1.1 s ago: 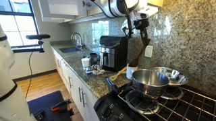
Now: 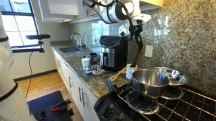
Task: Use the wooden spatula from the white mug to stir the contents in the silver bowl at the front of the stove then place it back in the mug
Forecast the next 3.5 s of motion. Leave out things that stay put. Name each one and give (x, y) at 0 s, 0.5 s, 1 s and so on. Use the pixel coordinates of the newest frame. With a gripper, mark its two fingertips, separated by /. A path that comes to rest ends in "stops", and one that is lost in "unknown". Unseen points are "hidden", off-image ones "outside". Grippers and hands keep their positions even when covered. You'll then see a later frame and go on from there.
gripper: (141, 50)/(141, 49) (141, 51)/(139, 47) (141, 50)/(138, 45) (148, 46)/(142, 44) (152, 43)/(145, 42) (153, 46)/(146, 45) (150, 54)/(142, 52) unknown

